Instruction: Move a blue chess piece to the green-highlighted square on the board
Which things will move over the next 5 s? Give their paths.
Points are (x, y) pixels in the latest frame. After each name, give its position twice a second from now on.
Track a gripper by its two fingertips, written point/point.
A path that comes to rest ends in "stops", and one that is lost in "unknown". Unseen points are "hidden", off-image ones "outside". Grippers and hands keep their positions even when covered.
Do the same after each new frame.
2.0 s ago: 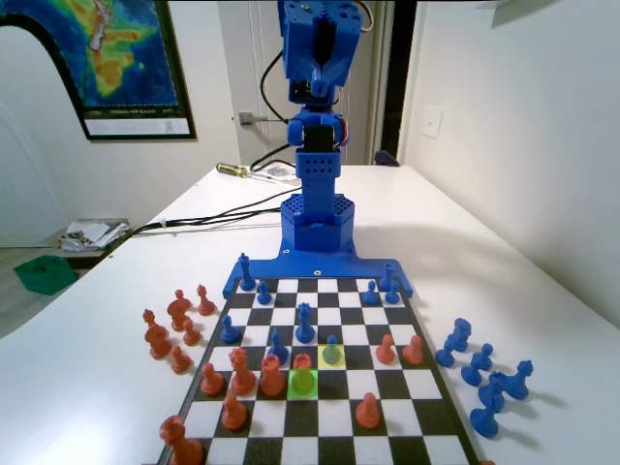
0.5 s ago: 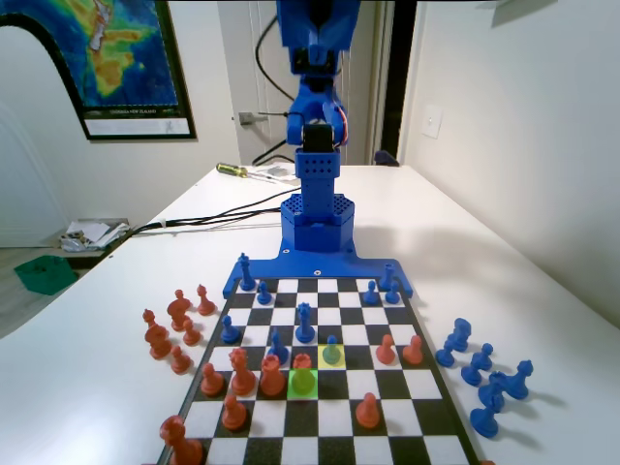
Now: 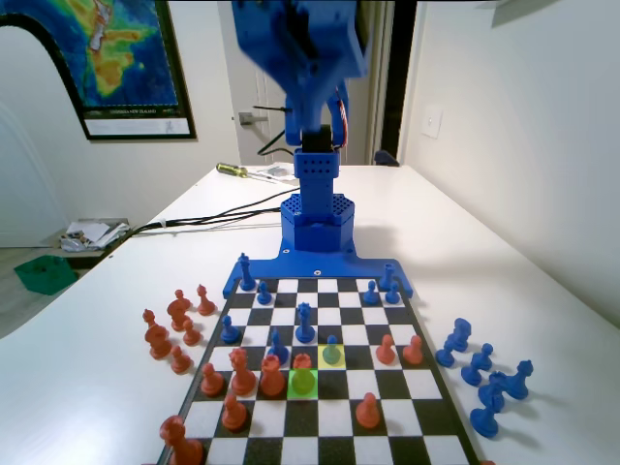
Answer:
gripper: (298, 170)/(298, 170) (290, 289)/(290, 289) (289, 351)/(304, 362) (292, 366)/(311, 380) (294, 375)/(312, 389) (297, 384)/(315, 398) (298, 395)/(317, 409) (300, 398)/(319, 412) (302, 381)/(319, 395) (301, 385)/(319, 399) (301, 390)/(316, 401)

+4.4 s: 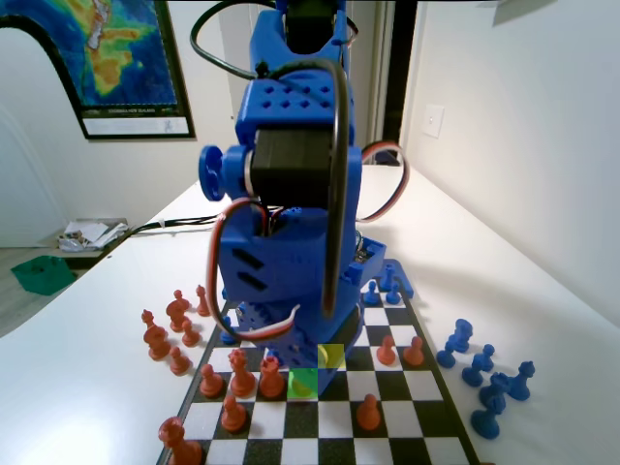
red rook: (302, 376) (302, 376) (302, 376) (286, 369) (203, 333) (166, 337) (141, 352) (133, 364) (140, 367) stops
gripper: (301, 384)/(319, 398) (301, 390)/(317, 402) (302, 390)/(307, 393) (302, 386)/(307, 390) (241, 363)/(246, 369) (117, 321)/(117, 326) (128, 356)/(128, 361) (140, 380)/(140, 385) (148, 377)/(150, 393) (141, 366)/(144, 386) (207, 321)/(223, 337)

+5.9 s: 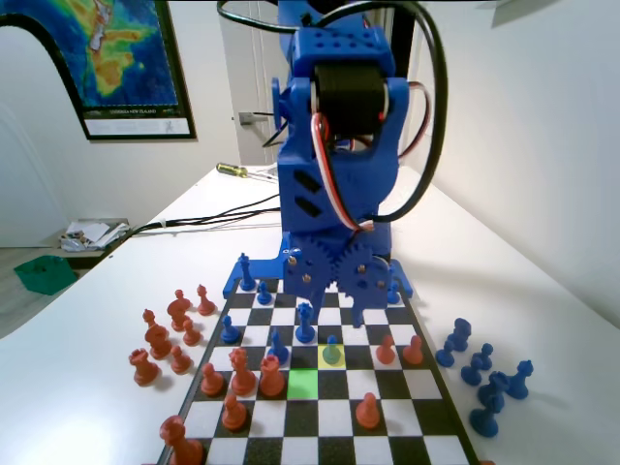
blue pawn: (331, 351) (331, 351) (331, 351) (331, 351) (331, 351) (331, 351) (331, 351) (330, 357) (328, 362) (303, 378) (303, 379)
gripper: (331, 344)/(353, 347) (339, 359)/(359, 361) (339, 361)/(358, 361) (331, 368)/(350, 368) (330, 368)/(342, 369) (330, 369)/(343, 369) (331, 374)/(342, 374) (331, 373)/(333, 373) (324, 386)/(327, 386) (299, 405)/(302, 405) (299, 405)/(320, 409)

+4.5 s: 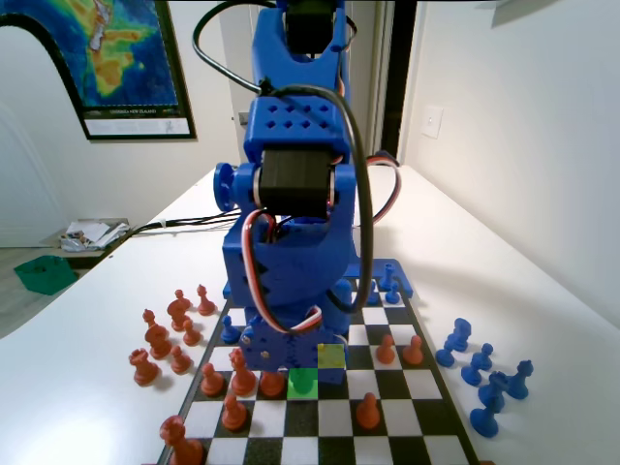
gripper: (299, 405)/(302, 405) (299, 405)/(320, 409) (306, 405)/(339, 413) (311, 396)/(340, 403) (322, 290)/(326, 290) (323, 136)/(323, 136) (319, 119)/(319, 119) (315, 136)/(315, 136) (313, 121)/(313, 121) (310, 116)/(310, 116) (310, 116)/(310, 116)

